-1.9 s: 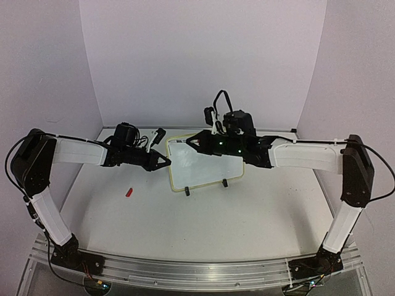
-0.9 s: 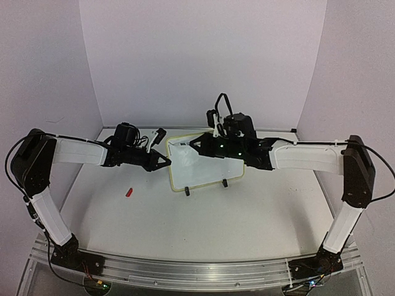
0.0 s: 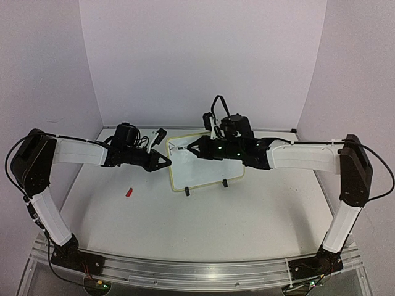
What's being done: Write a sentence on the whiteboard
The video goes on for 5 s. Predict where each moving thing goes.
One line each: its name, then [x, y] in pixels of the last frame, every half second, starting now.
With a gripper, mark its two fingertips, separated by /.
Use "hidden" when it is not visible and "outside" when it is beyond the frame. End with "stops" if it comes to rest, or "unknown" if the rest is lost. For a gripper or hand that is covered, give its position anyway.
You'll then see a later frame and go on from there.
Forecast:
whiteboard marker: [185, 148] [190, 150] [191, 150] [190, 149] [190, 149] [194, 143] [192, 147] [191, 148] [192, 153] stops
right gripper: [187, 146]/[187, 149] [192, 148]/[192, 151] [193, 148]/[193, 151] [193, 148]/[193, 151] [193, 147]/[193, 150] [197, 141]/[197, 144] [194, 146]/[194, 149] [193, 146]/[193, 149] [194, 151]/[194, 154] stops

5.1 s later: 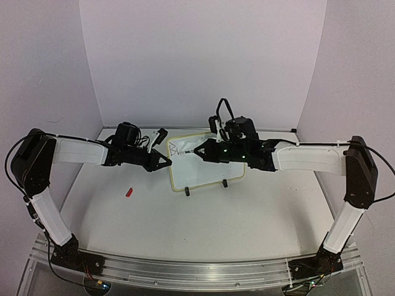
whiteboard marker: [191, 151] [193, 148] [196, 147] [197, 147] [197, 148] [197, 149] [198, 151] [197, 150] [197, 140] stops
right gripper: [194, 149]/[194, 152] [195, 147]/[195, 150] [198, 145]/[198, 148] [198, 145]/[198, 148] [199, 146]/[199, 149] [199, 147]/[199, 150] [200, 150]/[200, 153] [199, 148]/[199, 152] [199, 139]/[199, 142] stops

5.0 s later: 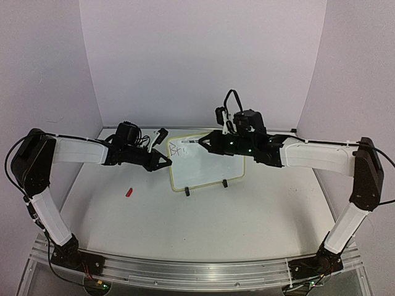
whiteboard marker: [196, 142] [196, 143] [196, 143] [195, 144] [198, 147] [203, 151] [205, 150] [204, 147] stops
right gripper: [199, 140]/[199, 143] [198, 141]/[198, 144] [198, 141]/[198, 144] [197, 142]/[197, 145] [200, 145]/[200, 148] [205, 149]/[205, 152] [207, 148]/[207, 151] [206, 146]/[206, 149] stops

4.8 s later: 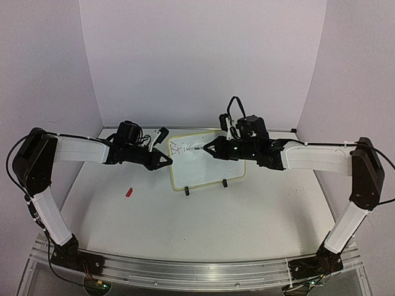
whiteboard marker: [201, 148] [202, 147] [202, 146] [201, 151] [200, 157] [204, 147] [206, 139] [206, 140] [207, 144] stops
right gripper: [203, 146]/[203, 149] [204, 145]/[204, 148] [204, 145]/[204, 148] [203, 149]/[203, 152] [202, 155]/[202, 158] [207, 145]/[207, 148] [209, 138]/[209, 141] [208, 139]/[208, 142] [209, 142]/[209, 145] stops

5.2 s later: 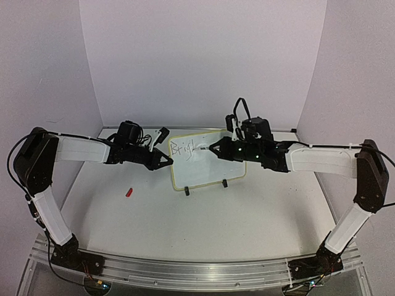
whiteboard marker: [207, 148] [209, 144] [212, 154] [211, 148] [210, 144] [215, 143] [216, 141] [214, 138] [213, 141] [217, 145] [227, 139]
right gripper: [209, 146]/[209, 149] [211, 142]/[211, 145] [214, 152]/[214, 155] [213, 147]/[213, 150] [212, 142]/[212, 145] [217, 141]/[217, 144] [218, 139]/[218, 142] [216, 137]/[216, 140] [215, 140]/[215, 143] [218, 143]/[218, 146] [228, 138]/[228, 141]

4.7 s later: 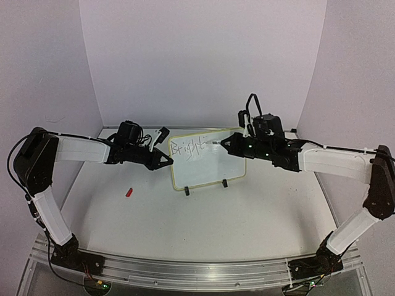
whiteboard marker: [219, 143] [233, 136] [232, 136] [231, 137] [227, 136] [227, 146] [227, 154] [228, 143] [226, 144] [231, 140] [234, 138]
right gripper: [220, 141]/[220, 144] [235, 134]/[235, 138] [234, 135]/[234, 138] [233, 136]/[233, 139] [229, 134]/[229, 137] [229, 144]/[229, 147] [228, 152]/[228, 155] [230, 142]/[230, 145] [228, 142]/[228, 146] [233, 139]/[233, 142] [235, 137]/[235, 140]

